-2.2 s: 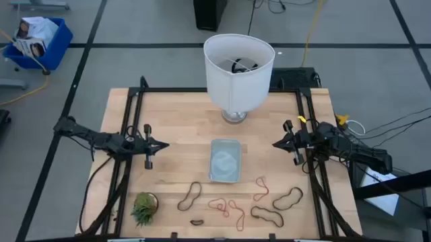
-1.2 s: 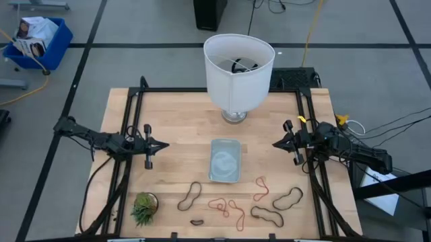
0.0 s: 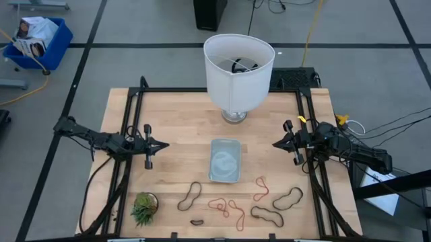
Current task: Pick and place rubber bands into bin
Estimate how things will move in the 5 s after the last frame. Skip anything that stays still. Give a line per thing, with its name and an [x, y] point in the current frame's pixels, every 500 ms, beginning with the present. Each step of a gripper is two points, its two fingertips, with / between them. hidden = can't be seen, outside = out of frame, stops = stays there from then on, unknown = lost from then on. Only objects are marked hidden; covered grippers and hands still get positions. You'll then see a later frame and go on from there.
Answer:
robot's left gripper: [169, 145]/[169, 145] [169, 145]/[169, 145] [169, 145]/[169, 145] [169, 145]/[169, 145] [169, 145]/[169, 145] [169, 144]/[169, 144] [164, 142]/[164, 142] [162, 135]/[162, 135] stops
robot's right gripper: [272, 146]/[272, 146] [272, 146]/[272, 146] [272, 146]/[272, 146] [272, 146]/[272, 146] [272, 146]/[272, 146] [274, 144]/[274, 144] [274, 144]/[274, 144] [275, 143]/[274, 141] [274, 173]/[270, 166] [282, 196]/[280, 187] [284, 199]/[282, 191]

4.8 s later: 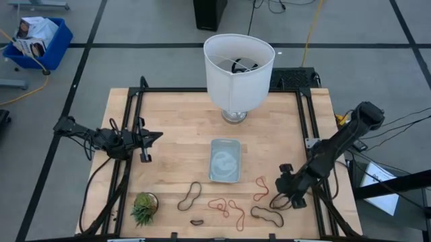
black rubber band: [288, 199] [288, 199] [287, 199] [283, 200] [269, 196] [257, 174] [260, 169] [256, 164] [253, 161] [242, 162] [227, 161]
robot's right gripper: [284, 198]/[281, 189] [284, 201]/[282, 194] [284, 198]/[283, 192] [282, 195]/[282, 195] [270, 192]/[270, 192] [259, 168]/[259, 168] [260, 162]/[260, 162] [259, 155]/[259, 155] [252, 149]/[252, 149] [237, 148]/[237, 148] [224, 149]/[224, 149]

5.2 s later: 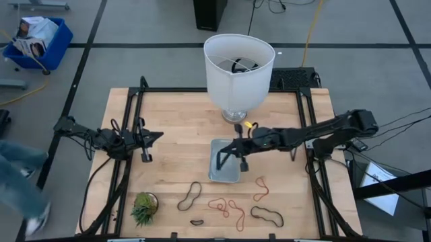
robot's left gripper: [163, 133]/[163, 133] [163, 133]/[163, 133] [163, 133]/[163, 133] [163, 133]/[163, 133] [164, 133]/[164, 133] [164, 132]/[164, 133] [164, 132]/[164, 133] [163, 130]/[164, 130] [179, 142]/[179, 143] [194, 169]/[194, 170] [188, 182]/[189, 185]
robot's right gripper: [220, 150]/[220, 150] [218, 156]/[218, 156] [218, 158]/[218, 157] [221, 156]/[221, 149] [249, 152]/[248, 151] [265, 150]/[265, 150] [273, 147]/[273, 147] [271, 151]/[271, 151] stops

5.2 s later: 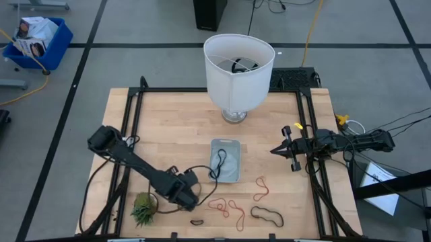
black rubber band: [190, 196] [190, 196] [190, 196] [189, 193] [186, 179] [181, 166] [172, 158] [176, 157] [192, 155] [213, 156] [226, 159]
robot's left gripper: [185, 183]/[190, 190] [187, 181]/[195, 192] [187, 180]/[194, 190] [193, 185]/[195, 190] [189, 183]/[189, 183] [177, 155]/[177, 156] [171, 146]/[171, 146] [176, 150]/[176, 150] [195, 145]/[195, 145] [222, 149]/[222, 149] [228, 150]/[228, 150]

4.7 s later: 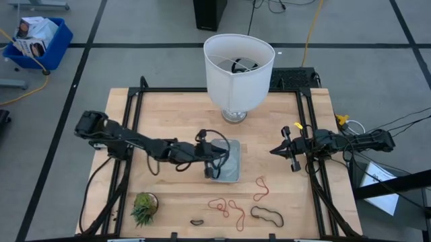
robot's left gripper: [226, 150]/[226, 150] [228, 154]/[228, 154] [228, 153]/[228, 157] [217, 147]/[218, 155] [196, 153]/[196, 153] [188, 150]/[188, 150] [187, 148]/[187, 149] stops
robot's right gripper: [271, 151]/[271, 151] [271, 152]/[271, 151] [271, 152]/[271, 152] [271, 152]/[271, 152] [271, 151]/[271, 151] [271, 152]/[271, 152] [271, 155]/[271, 155] [268, 178]/[268, 178] [266, 210]/[266, 208] [267, 220]/[265, 211] [266, 215]/[263, 204]

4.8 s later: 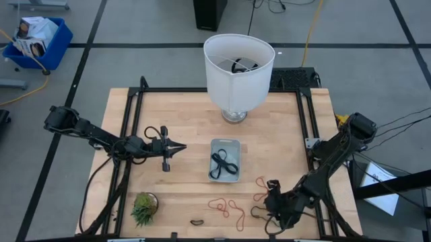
black rubber band: [267, 216] [267, 216] [267, 216] [269, 206] [271, 197] [274, 184] [273, 169] [269, 163] [261, 163] [247, 162] [234, 160]
robot's right gripper: [266, 215]/[263, 204] [268, 216]/[265, 207] [268, 215]/[265, 207] [267, 209]/[267, 209] [262, 194]/[262, 194] [277, 173]/[277, 173] [277, 159]/[277, 159] [273, 153]/[273, 153] [263, 150]/[263, 150] [241, 150]/[241, 150] [226, 148]/[226, 148]

